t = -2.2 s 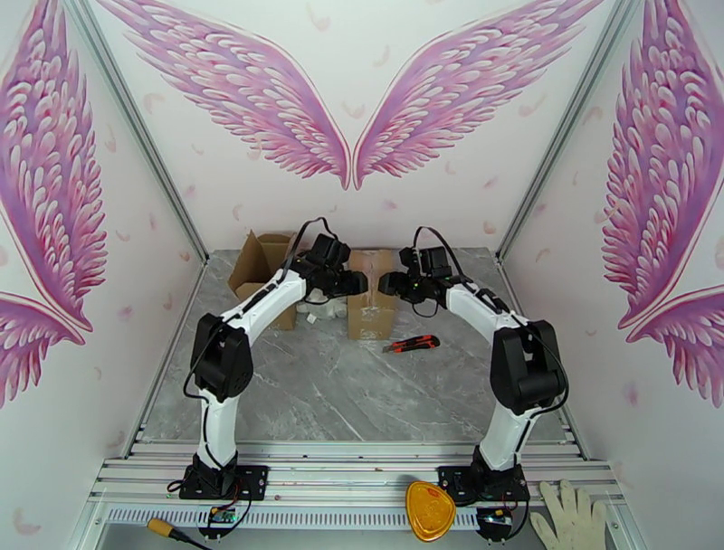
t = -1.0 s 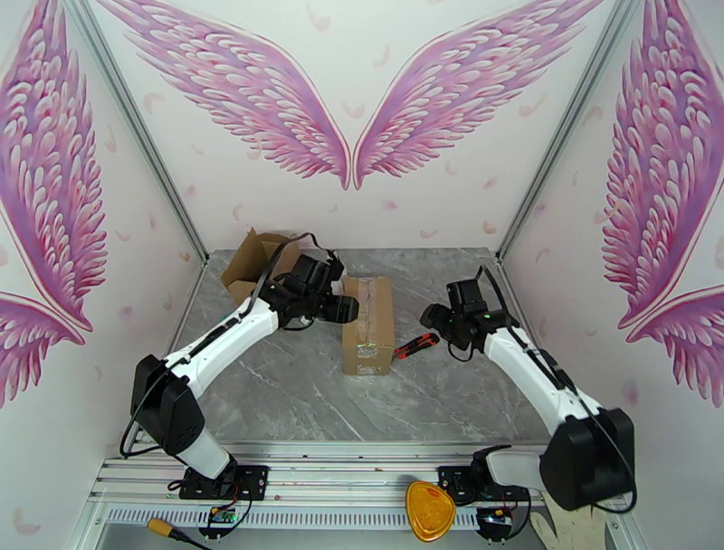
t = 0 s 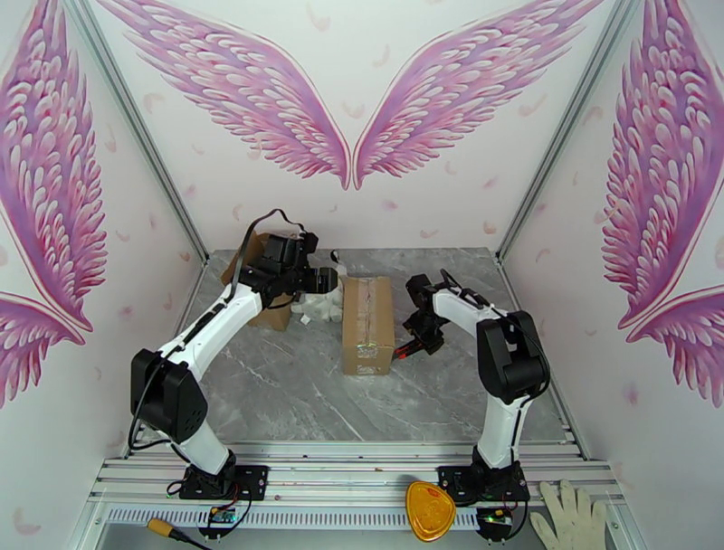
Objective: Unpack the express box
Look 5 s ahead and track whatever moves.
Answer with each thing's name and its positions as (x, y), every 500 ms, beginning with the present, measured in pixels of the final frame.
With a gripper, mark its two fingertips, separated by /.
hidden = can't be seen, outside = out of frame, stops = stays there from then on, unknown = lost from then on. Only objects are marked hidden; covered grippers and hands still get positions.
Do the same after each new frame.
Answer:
red and black utility knife: (416, 346) (416, 346) (414, 347) (431, 331) (445, 293) (441, 272) (437, 266) (433, 264) (427, 260) (420, 258) (424, 263)
left gripper: (338, 278)/(336, 275) (338, 278)/(336, 275) (338, 277)/(336, 274) (354, 278)/(348, 272) (391, 280)/(375, 266) (424, 282)/(403, 265) (433, 281)/(417, 267) (427, 280)/(417, 271) (419, 279)/(415, 274) (415, 281)/(412, 276) (420, 289)/(415, 284)
right gripper: (425, 351)/(412, 334) (421, 351)/(414, 341) (417, 350)/(413, 343) (431, 332)/(430, 327) (441, 292)/(446, 289) (434, 271)/(440, 267) (429, 267)/(436, 263) (424, 266)/(433, 260) (416, 263)/(433, 254) (410, 259)/(432, 251) (406, 261)/(418, 256)

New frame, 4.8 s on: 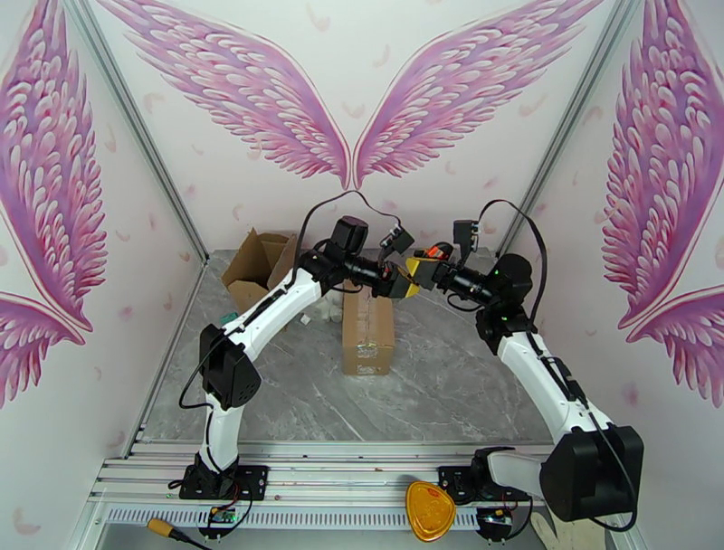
taped cardboard box: (369, 325) (369, 325) (369, 325) (369, 325) (369, 325) (384, 329) (394, 332) stops
red and black utility knife: (424, 263) (423, 264) (422, 265) (422, 272) (433, 290) (418, 283) (420, 272) (408, 268) (384, 270) (373, 272) (372, 273)
left gripper: (420, 289)/(415, 283) (420, 291)/(415, 285) (419, 292)/(414, 286) (411, 297)/(395, 275) (358, 320)/(350, 310) (381, 342)/(374, 333) (381, 330)/(374, 321) (376, 312)/(370, 305) (370, 295)/(366, 291) stops
right gripper: (406, 261)/(420, 255) (406, 261)/(416, 257) (405, 263)/(415, 258) (409, 264)/(420, 260) (427, 284)/(434, 282) (410, 277)/(419, 275) (412, 266)/(422, 264) (399, 262)/(410, 260) (375, 262)/(385, 260) (365, 263)/(375, 261) (364, 264)/(374, 262)

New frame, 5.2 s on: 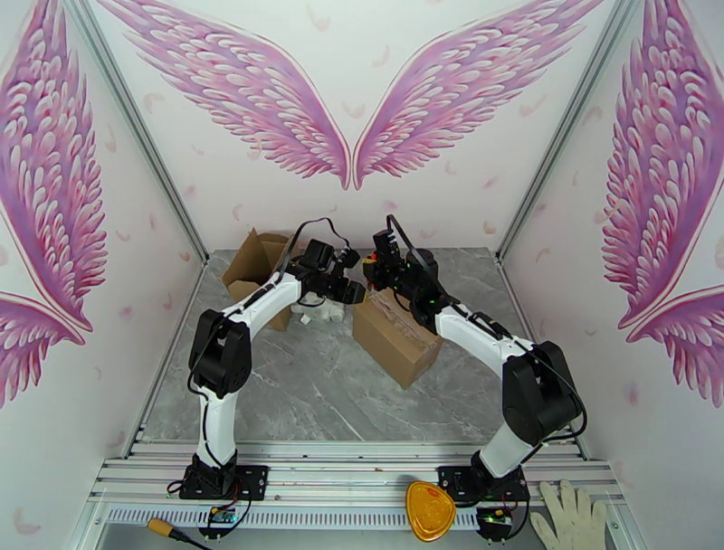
taped cardboard box: (398, 334) (398, 334) (399, 335) (396, 340) (396, 342) (395, 344) (396, 343) (397, 344) (398, 345) stops
red and black utility knife: (372, 274) (373, 276) (376, 279) (379, 282) (382, 282) (381, 285) (380, 289) (380, 292) (384, 296) (388, 300) (390, 303)
left gripper: (369, 294)/(365, 291) (369, 294)/(365, 291) (370, 295)/(367, 292) (371, 298)/(368, 294) (372, 299)/(369, 295) (372, 299)/(369, 295) (372, 299)/(369, 295) (373, 299)/(369, 296) (375, 301)/(371, 297) (377, 302)/(373, 299) (380, 303)/(377, 300)
right gripper: (364, 265)/(374, 263) (365, 266)/(376, 264) (368, 267)/(378, 265) (371, 270)/(381, 268) (374, 272)/(384, 269) (373, 274)/(383, 272) (372, 277)/(382, 275) (372, 281)/(383, 279) (376, 285)/(386, 282) (380, 288)/(390, 286) (382, 291)/(392, 289)

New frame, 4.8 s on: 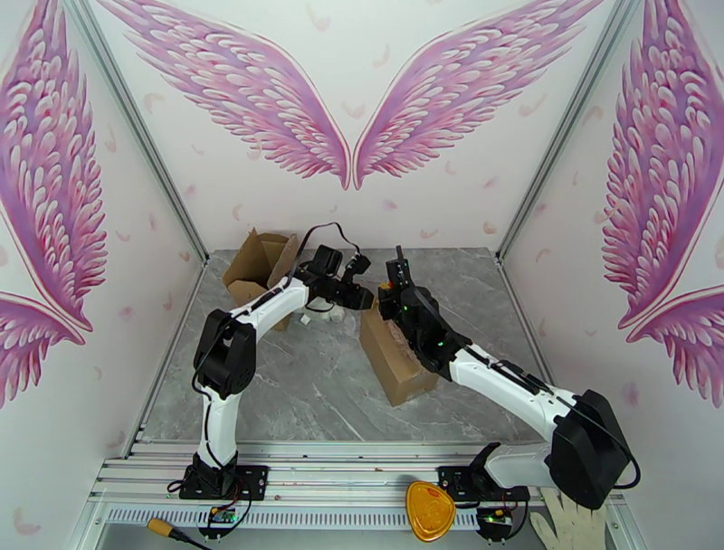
taped cardboard box: (400, 349) (402, 350) (403, 350) (404, 351) (404, 351) (404, 351) (404, 351) (404, 350) (404, 349) (394, 340) (389, 336)
red and black utility knife: (389, 302) (390, 303) (389, 303) (392, 305) (395, 309) (399, 313) (403, 317) (408, 321) (413, 325) (403, 320) (398, 317)
left gripper: (379, 303)/(376, 300) (384, 303)/(380, 300) (382, 306)/(379, 302) (383, 306)/(380, 302) (384, 306)/(381, 302) (385, 306)/(381, 302) (385, 306)/(381, 302) (384, 305)/(381, 301) (384, 303)/(380, 299) (373, 293)/(370, 289) (369, 289)/(365, 285)
right gripper: (381, 291)/(391, 289) (382, 292)/(393, 290) (381, 292)/(391, 290) (383, 294)/(393, 291) (386, 298)/(396, 295) (390, 302)/(400, 300) (394, 306)/(405, 304) (399, 309)/(409, 307) (404, 314)/(414, 311) (394, 308)/(404, 306) (389, 306)/(399, 303)

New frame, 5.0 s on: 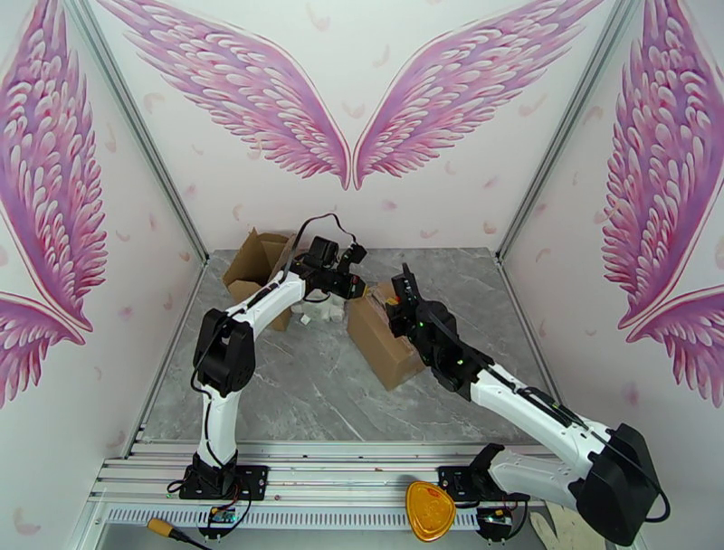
taped cardboard box: (389, 336) (389, 338) (390, 341) (392, 342) (394, 344) (402, 349) (405, 349) (403, 346) stops
red and black utility knife: (398, 317) (402, 318) (405, 319) (408, 320) (411, 323) (416, 330) (415, 332) (413, 328) stops
left gripper: (369, 289)/(365, 285) (370, 291)/(366, 287) (371, 292)/(368, 289) (372, 293)/(368, 290) (371, 292)/(368, 289) (361, 283)/(358, 280) (379, 294)/(376, 291) (385, 306)/(381, 302) stops
right gripper: (389, 306)/(399, 303) (393, 307)/(403, 304) (396, 308)/(406, 306) (399, 309)/(409, 306) (402, 311)/(412, 309) (407, 318)/(417, 316) (406, 320)/(416, 318) (404, 318)/(414, 316) stops

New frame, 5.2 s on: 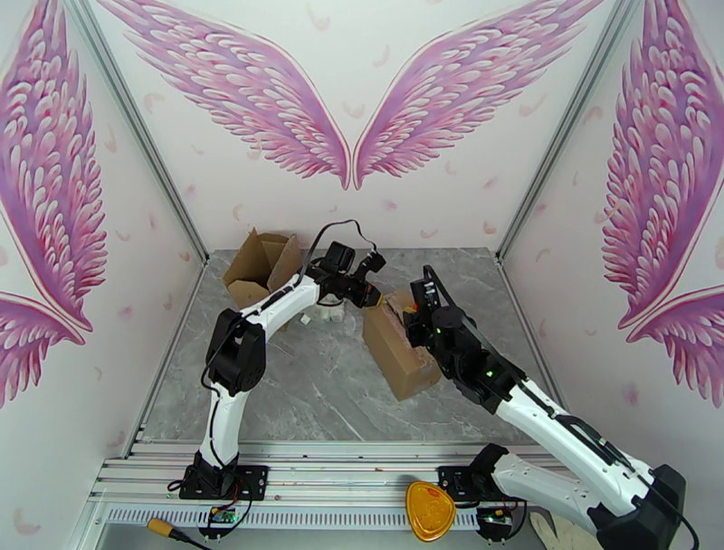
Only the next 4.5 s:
taped cardboard box: (404, 343) (403, 342) (403, 341) (403, 341) (402, 336) (398, 326) (394, 321) stops
red and black utility knife: (415, 325) (418, 328) (421, 330) (424, 334) (431, 341) (439, 351) (442, 342) (442, 324) (441, 310) (440, 299)
left gripper: (385, 301)/(381, 298) (384, 301)/(380, 297) (383, 300)/(380, 297) (382, 300)/(379, 297) (379, 297)/(376, 293) (370, 289)/(367, 286) (366, 288)/(362, 284) (374, 292)/(365, 282) (393, 307)/(384, 288) (415, 328)/(411, 301)
right gripper: (406, 315)/(416, 312) (409, 317)/(419, 315) (412, 319)/(422, 317) (415, 322)/(425, 320) (422, 329)/(432, 327) (430, 339)/(440, 337) (433, 330)/(443, 327) (433, 312)/(443, 310) (433, 299)/(443, 297) (433, 289)/(443, 286)

